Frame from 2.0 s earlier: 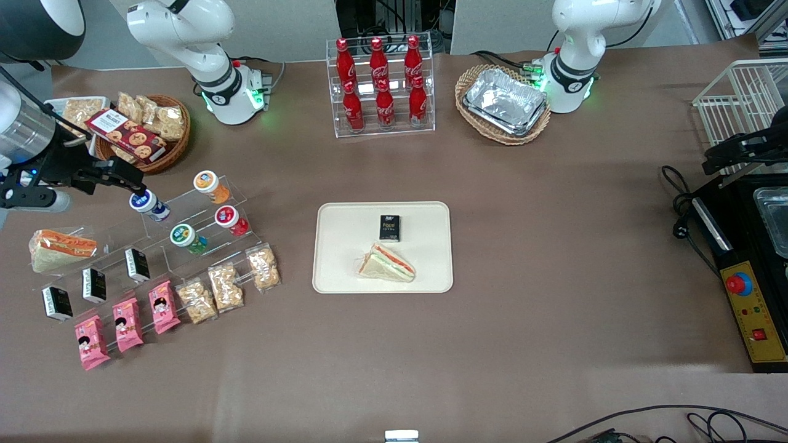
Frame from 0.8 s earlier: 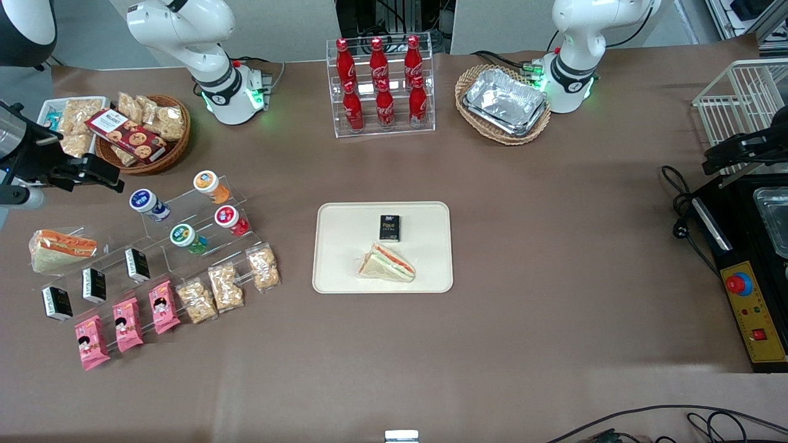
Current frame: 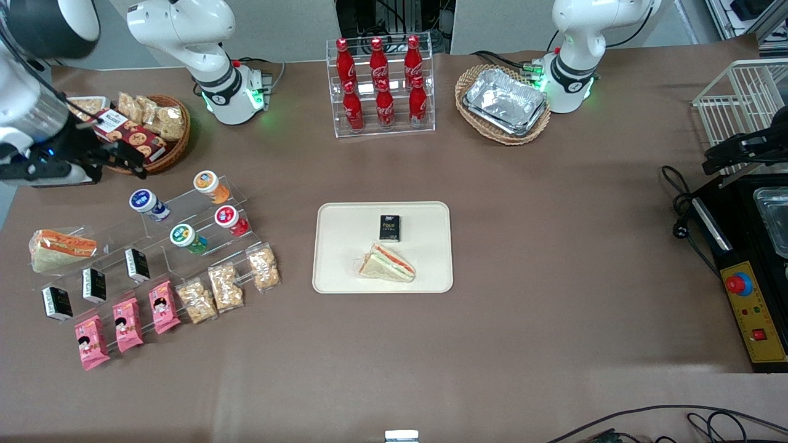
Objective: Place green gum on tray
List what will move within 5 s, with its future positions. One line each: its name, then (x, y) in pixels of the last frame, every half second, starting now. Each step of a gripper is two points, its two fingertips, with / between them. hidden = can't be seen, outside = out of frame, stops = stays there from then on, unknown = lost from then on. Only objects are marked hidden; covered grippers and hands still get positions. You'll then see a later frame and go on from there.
green gum bottle: (188, 237) (188, 237) (188, 237) (188, 237) (188, 237) (188, 237) (188, 237) (187, 238) (172, 240) (161, 224) (205, 213)
gripper: (103, 177)/(144, 175) (133, 220)/(171, 217) (144, 233)/(180, 230) (156, 237)/(190, 235) (161, 241)/(195, 239) (164, 242)/(197, 239) (169, 242)/(195, 240) (173, 243)/(193, 241) (155, 243)/(177, 241) (141, 224)/(165, 222) (189, 211)/(213, 213)

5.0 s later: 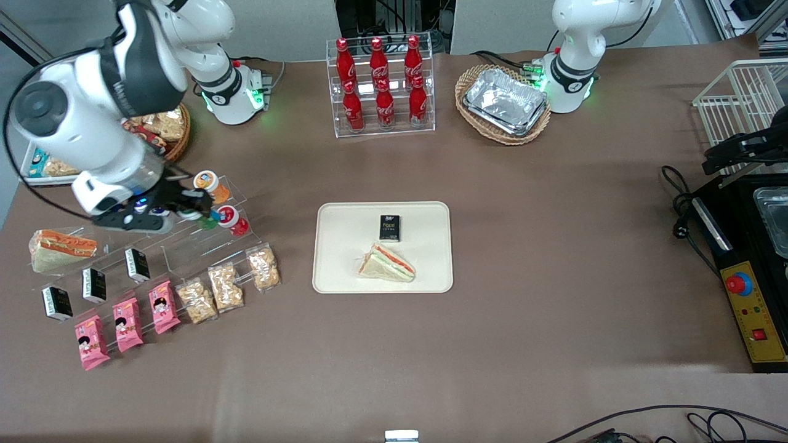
green gum bottle: (202, 214) (241, 206) (276, 213) (313, 221) (329, 223) (337, 222) stops
gripper: (184, 213)/(208, 214) (223, 199)/(247, 203) (260, 208)/(282, 213) (301, 217)/(321, 222) (317, 219)/(336, 225) (328, 220)/(346, 225) (329, 221)/(347, 226) (323, 220)/(351, 228) (288, 223)/(320, 234) (249, 223)/(283, 236) (139, 212)/(177, 219)

